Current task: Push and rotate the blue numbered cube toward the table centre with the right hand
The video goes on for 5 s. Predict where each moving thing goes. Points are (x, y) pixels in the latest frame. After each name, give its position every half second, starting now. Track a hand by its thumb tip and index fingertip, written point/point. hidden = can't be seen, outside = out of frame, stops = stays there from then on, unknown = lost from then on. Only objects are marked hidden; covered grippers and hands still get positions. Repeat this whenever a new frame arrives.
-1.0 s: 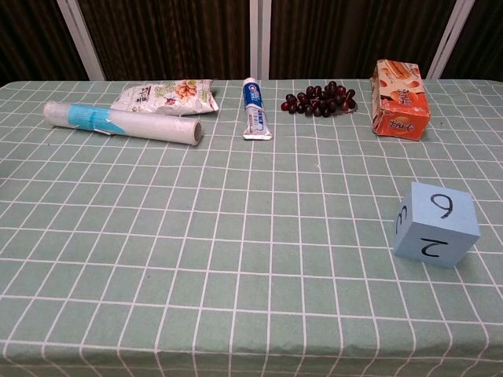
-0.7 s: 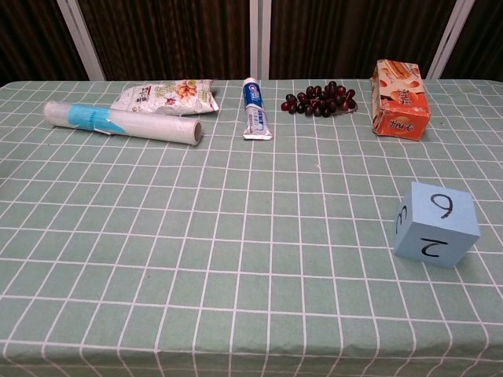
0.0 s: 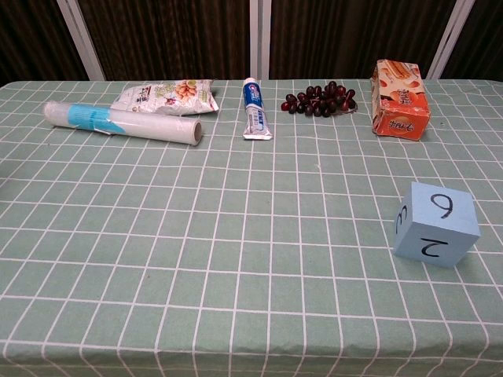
blue numbered cube: (435, 224) (435, 224) (435, 224) (403, 216) (386, 204) (373, 195) (358, 190) (354, 202) (359, 196) stops
right robot hand: outside outside (501, 236)/(481, 236) (479, 232)/(425, 234) (445, 207)/(389, 215) (410, 189)/(360, 201) (376, 180)/(333, 196) (371, 185)/(321, 199) (374, 171)/(325, 185) (377, 165)/(328, 177) (380, 124)/(326, 123)

